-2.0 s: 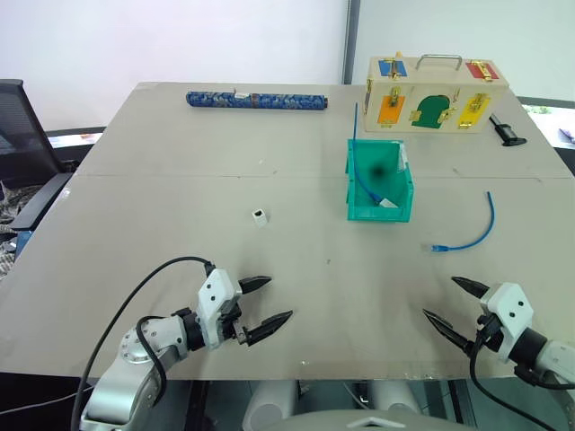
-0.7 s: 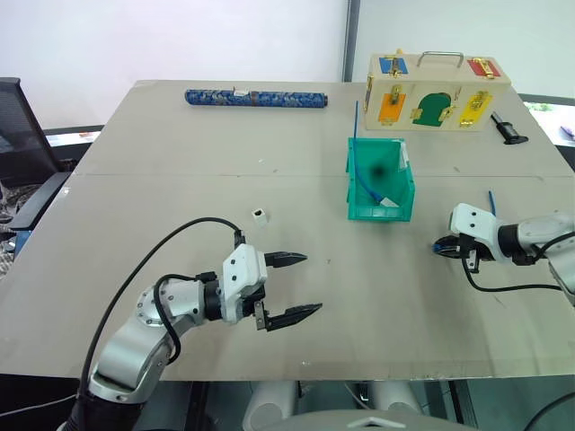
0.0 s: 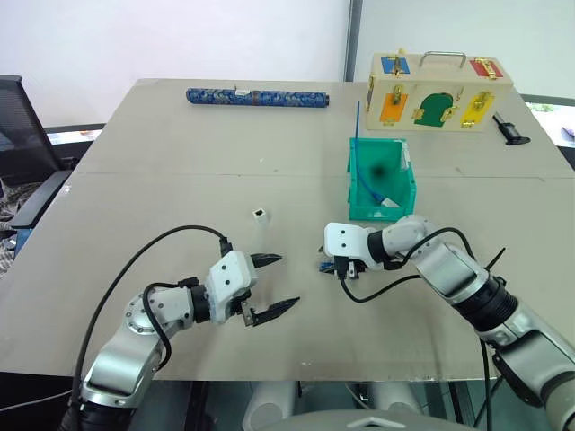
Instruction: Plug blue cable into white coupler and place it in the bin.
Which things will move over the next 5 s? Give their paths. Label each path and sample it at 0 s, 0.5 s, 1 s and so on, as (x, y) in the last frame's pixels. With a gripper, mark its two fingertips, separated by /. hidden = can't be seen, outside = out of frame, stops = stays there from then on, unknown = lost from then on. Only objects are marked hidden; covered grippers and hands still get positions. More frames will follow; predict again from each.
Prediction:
blue network cable: (374, 255) (376, 256) (376, 257) (380, 252) (397, 224) (413, 195) (416, 189) (414, 191) (417, 191) stops
left gripper: (282, 258)/(300, 297) (300, 249)/(312, 288) (318, 251)/(324, 278) (328, 260)/(331, 268) (339, 237)/(340, 246) (350, 213)/(348, 224) (353, 208)/(352, 218) (350, 210)/(352, 220) (349, 211)/(352, 221) (344, 213)/(347, 224) (304, 212)/(311, 225)
right gripper: (319, 250)/(320, 271) (369, 241)/(359, 288) (415, 255)/(396, 301) (414, 252)/(395, 293) (386, 234)/(375, 259) (359, 216)/(355, 226) (349, 210)/(348, 215) (350, 211)/(349, 216) (350, 212)/(349, 217) (348, 215)/(347, 219) (351, 216)/(350, 221)

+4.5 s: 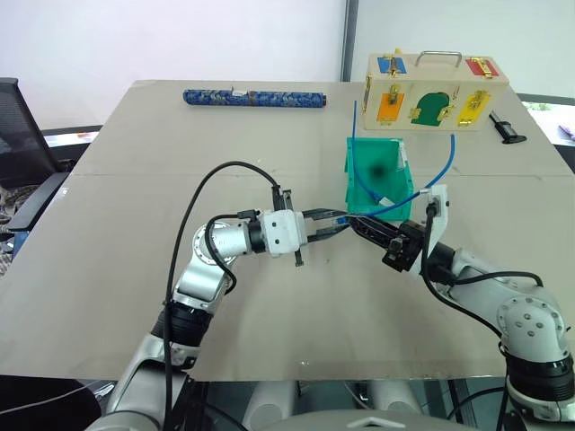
blue network cable: (417, 194) (418, 195) (419, 197) (422, 199) (424, 184) (385, 177) (361, 181) (347, 182) (311, 193) (307, 199) (302, 202)
white coupler: (260, 217) (259, 217) (257, 217) (257, 216) (304, 228) (329, 247) (333, 251) stops
left gripper: (347, 213)/(349, 224) (306, 212)/(313, 225) (266, 211)/(277, 225) (258, 213)/(266, 222) (309, 226)/(314, 235) (332, 244)/(337, 255) (336, 248)/(341, 259) stops
right gripper: (348, 215)/(347, 219) (351, 216)/(350, 221) (354, 218)/(354, 223) (358, 220)/(357, 226) (359, 217)/(358, 223) (346, 225)/(345, 233) (340, 234)/(339, 242) (338, 236)/(338, 244) (335, 237)/(335, 245) stops

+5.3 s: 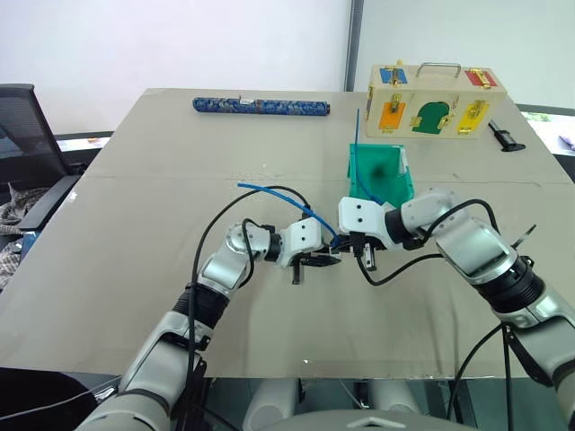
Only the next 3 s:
blue network cable: (301, 207) (298, 197) (295, 188) (296, 160) (349, 91) (346, 142) (350, 142)
white coupler: (335, 254) (335, 246) (336, 239) (342, 215) (391, 164) (384, 183) (387, 186)
left gripper: (338, 251)/(341, 260) (339, 243)/(342, 253) (340, 236)/(343, 245) (347, 215)/(351, 224) (396, 163)/(401, 169) (370, 160)/(376, 166) (271, 193)/(294, 212)
right gripper: (331, 241)/(331, 249) (351, 221)/(342, 242) (370, 202)/(354, 236) (406, 195)/(375, 235) (464, 226)/(420, 251) (471, 224)/(425, 249) (486, 217)/(440, 244)

